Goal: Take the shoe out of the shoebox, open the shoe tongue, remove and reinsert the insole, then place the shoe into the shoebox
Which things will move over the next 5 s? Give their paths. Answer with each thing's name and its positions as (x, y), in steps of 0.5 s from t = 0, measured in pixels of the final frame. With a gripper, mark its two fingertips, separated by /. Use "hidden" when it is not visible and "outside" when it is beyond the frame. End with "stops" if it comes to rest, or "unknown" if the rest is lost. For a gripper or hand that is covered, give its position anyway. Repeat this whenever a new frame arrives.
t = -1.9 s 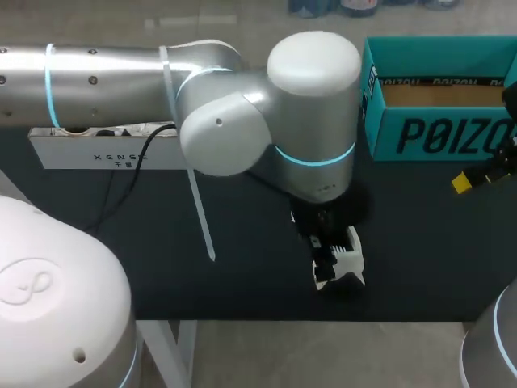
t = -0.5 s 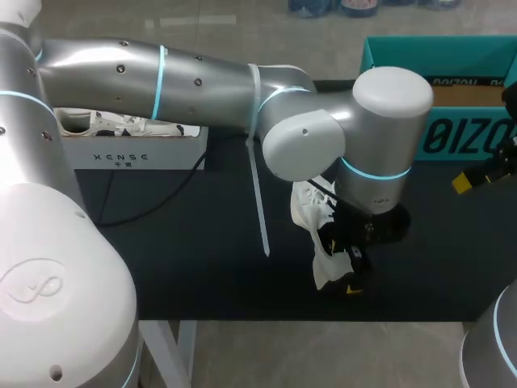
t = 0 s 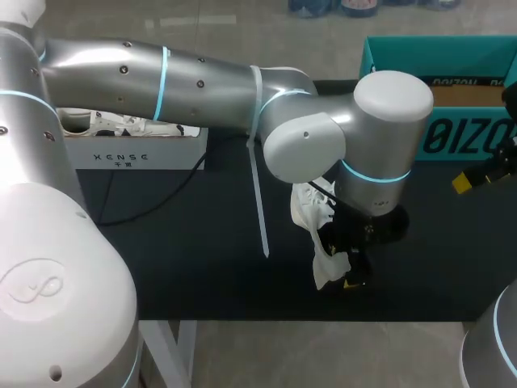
white sneaker with black logo: (330, 229) (324, 229) (308, 229) (299, 215) (283, 202) (270, 193) (244, 174) (212, 151) (204, 144) (173, 125) (129, 98)
robot's left gripper: (338, 259)/(350, 288) (340, 269)/(343, 278) (339, 276)/(340, 279) (304, 267)/(303, 270) (259, 245)/(257, 247) (253, 243)/(251, 245) (198, 210)/(195, 212) (140, 165)/(137, 167) (138, 166)/(135, 167) (132, 144)/(128, 144) (58, 91)/(54, 90)

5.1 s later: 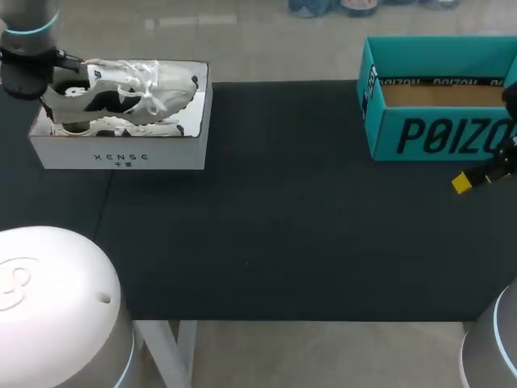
white sneaker with black logo: (120, 93) (115, 80) (104, 69) (93, 62) (93, 64) (101, 61) (109, 71) (116, 84) (123, 95) (124, 89) (129, 96)
robot's left gripper: (43, 82)/(39, 81) (39, 77)/(35, 77) (25, 57)/(21, 57) (25, 46)/(22, 45) (26, 49)/(23, 48) (36, 46)/(33, 45) (50, 61)/(47, 60) (59, 69)/(56, 68) (67, 82)/(64, 81) (68, 76)/(65, 75) (75, 84)/(72, 83)

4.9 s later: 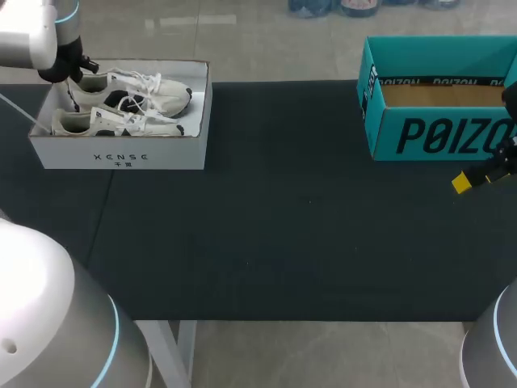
robot's left gripper: (74, 84)/(71, 83) (83, 86)/(72, 81) (88, 76)/(57, 66) (75, 69)/(38, 64) (61, 67)/(21, 64) (51, 93)/(9, 92) (52, 106)/(12, 106) (63, 114)/(24, 116) (70, 116)/(32, 118) (74, 120)/(37, 122) (71, 124)/(45, 125)

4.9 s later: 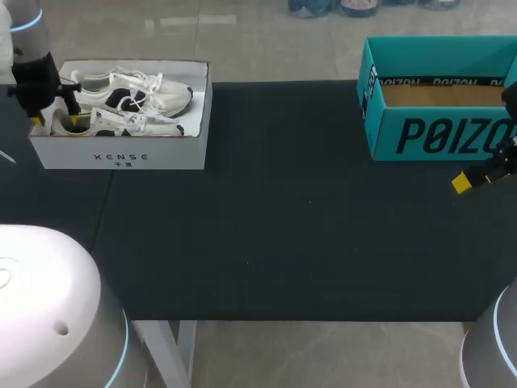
white sneaker with black logo: (117, 131) (117, 131) (118, 129) (116, 126) (110, 113) (106, 85) (105, 42) (121, 43) (173, 83) (208, 114) (238, 140)
robot's left gripper: (73, 123)/(44, 124) (67, 124)/(51, 125) (61, 124)/(55, 124) (57, 123)/(53, 123) (50, 107)/(46, 107) (42, 74)/(38, 75) (34, 27)/(29, 27) (38, 20)/(33, 20) (96, 63)/(90, 63) (159, 117)/(154, 117) (164, 119)/(159, 119)

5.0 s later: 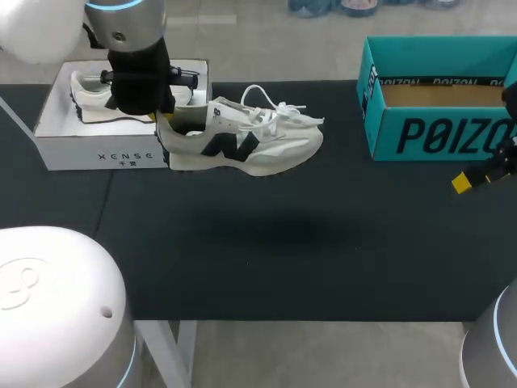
white sneaker with black logo: (238, 140) (262, 168) (286, 196) (302, 215) (306, 217) stops
robot's left gripper: (164, 119)/(159, 119) (186, 148)/(181, 148) (220, 182)/(216, 182) (241, 196)/(237, 196) (246, 204)/(242, 203) (257, 203)/(240, 201) (252, 177)/(209, 183) (189, 190)/(147, 208) (161, 193)/(128, 224) (155, 197)/(132, 237) (168, 206)/(154, 248)

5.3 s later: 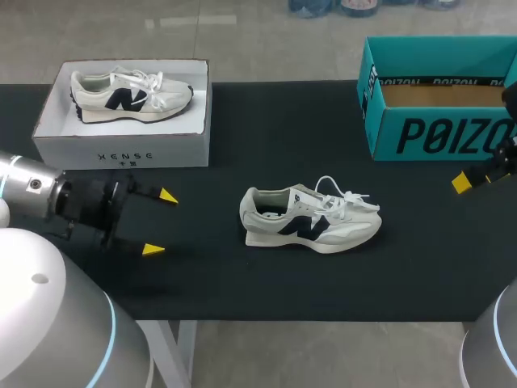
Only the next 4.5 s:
robot's left gripper: (176, 208)/(164, 249) (187, 206)/(177, 244) (213, 201)/(206, 237) (233, 202)/(226, 236) (243, 202)/(236, 236) (245, 206)/(239, 240) (248, 208)/(243, 242) (255, 207)/(250, 241) stops

